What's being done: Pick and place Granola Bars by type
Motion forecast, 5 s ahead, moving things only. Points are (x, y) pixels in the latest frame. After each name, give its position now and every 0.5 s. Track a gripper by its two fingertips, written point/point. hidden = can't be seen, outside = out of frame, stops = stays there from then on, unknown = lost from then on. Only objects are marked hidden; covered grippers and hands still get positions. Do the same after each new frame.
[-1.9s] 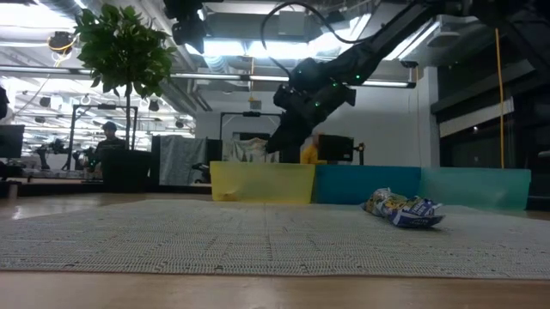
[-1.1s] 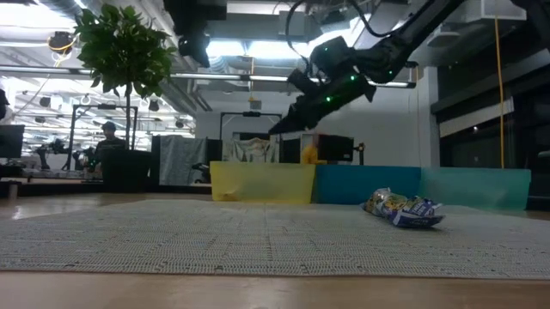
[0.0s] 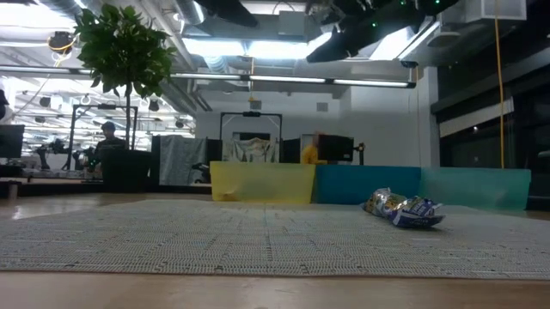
blue-wrapped granola bar: (402, 209) (402, 209) (402, 209) (402, 209) (403, 209) (415, 209) (400, 153) (388, 42) (375, 53) (359, 88) (352, 125)
robot's left gripper: (257, 28)/(257, 26) (301, 78)/(294, 77) (292, 47)/(286, 47) (267, 27)/(264, 30) (263, 30)/(260, 32) (262, 32)/(260, 32) (262, 33)/(259, 32) (262, 33)/(259, 32) stops
robot's right gripper: (308, 61)/(309, 63) (332, 38)/(332, 42) (384, 46)/(376, 60) (381, 104)/(390, 120) (361, 177)/(399, 201) (376, 211)/(405, 224) (386, 178)/(388, 179) (380, 47)/(381, 49) (364, 59)/(365, 61) (353, 88)/(354, 89) (353, 151)/(354, 152)

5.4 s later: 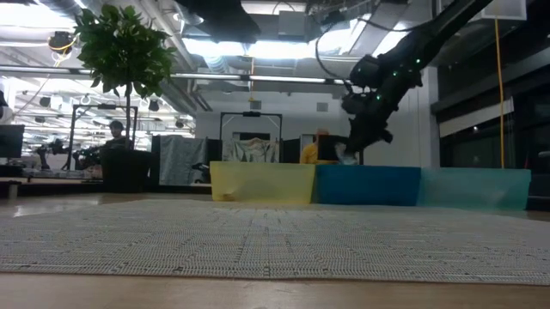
robot's left gripper: (257, 43)/(260, 34) outside outside (179, 45)/(169, 20) (156, 41)/(148, 26) (150, 83)/(147, 75) stops
robot's right gripper: (347, 157)/(349, 158) (334, 97)/(337, 104) (383, 8)/(382, 9) (399, 21)/(398, 21) (397, 15)/(397, 16) (397, 12)/(397, 13) (401, 4)/(400, 4) (429, 10)/(429, 11) (454, 17)/(454, 17) (453, 66)/(453, 66) (447, 74)/(446, 74)

